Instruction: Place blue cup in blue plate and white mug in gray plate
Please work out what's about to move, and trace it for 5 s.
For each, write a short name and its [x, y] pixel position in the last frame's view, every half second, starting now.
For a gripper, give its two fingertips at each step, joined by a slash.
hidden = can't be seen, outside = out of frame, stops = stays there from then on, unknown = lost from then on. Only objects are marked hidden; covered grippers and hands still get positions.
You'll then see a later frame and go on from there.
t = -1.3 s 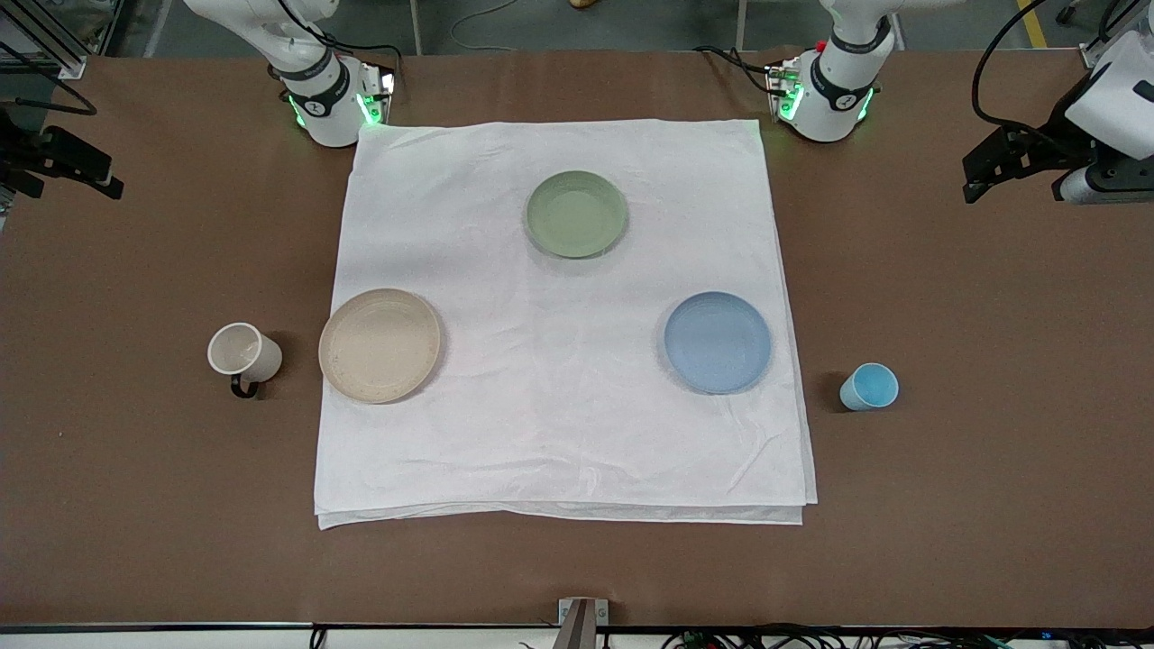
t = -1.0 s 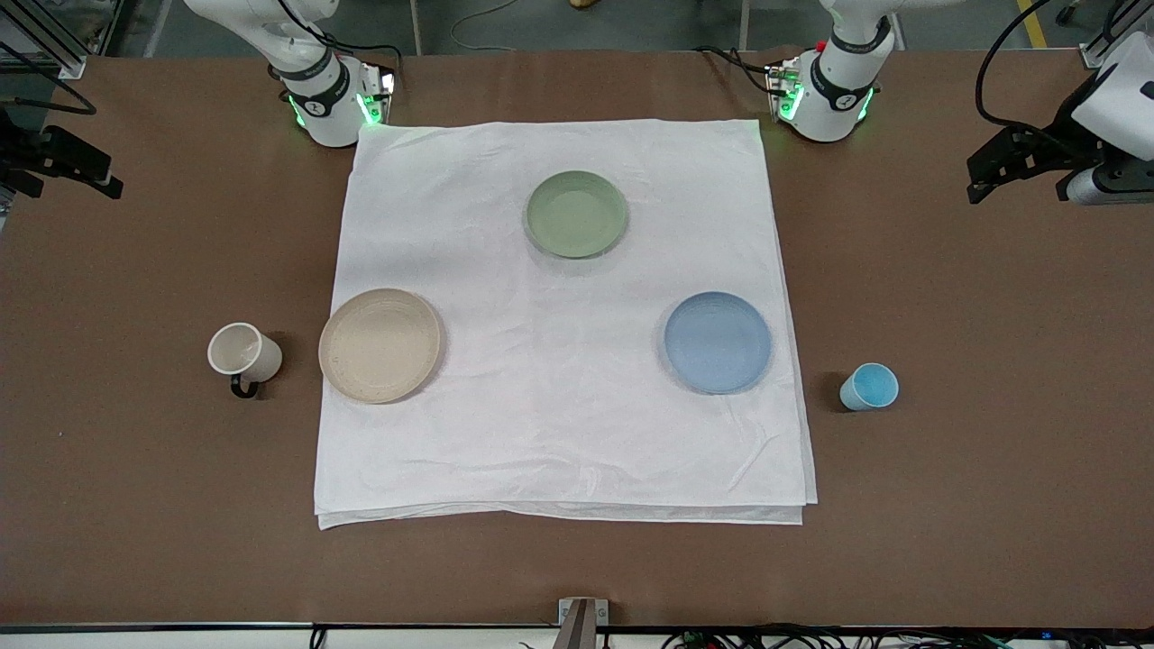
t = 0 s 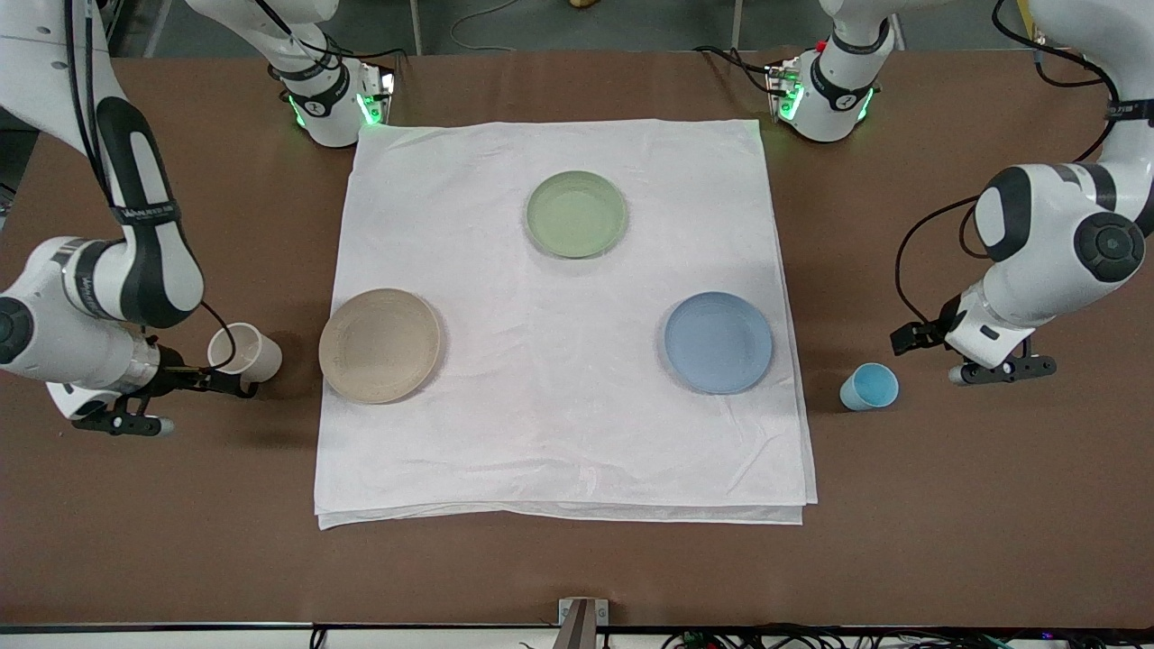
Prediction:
white mug with black handle: [243, 355] [245, 354] [263, 343] [334, 322] [368, 323] stops
blue cup: [869, 386] [869, 386] [867, 385] [833, 353] [766, 324] [746, 331] [732, 335] stops
robot's left gripper: [897, 350]/[944, 344] [881, 384]/[913, 380] [887, 389]/[890, 389] [853, 353]/[854, 353] [784, 323]/[785, 323] [747, 333]/[753, 332] [761, 349]/[803, 335] [921, 317]/[987, 296] [1018, 232]/[1103, 223] [1016, 201]/[1097, 196] [1002, 202]/[1081, 197]
robot's right gripper: [179, 382]/[229, 387] [229, 384]/[257, 386] [250, 375]/[259, 377] [323, 351]/[332, 353] [351, 349]/[364, 352] [271, 329]/[318, 337] [122, 283]/[187, 282] [32, 239]/[112, 243] [49, 234]/[123, 240] [39, 206]/[113, 209] [43, 197]/[117, 198]

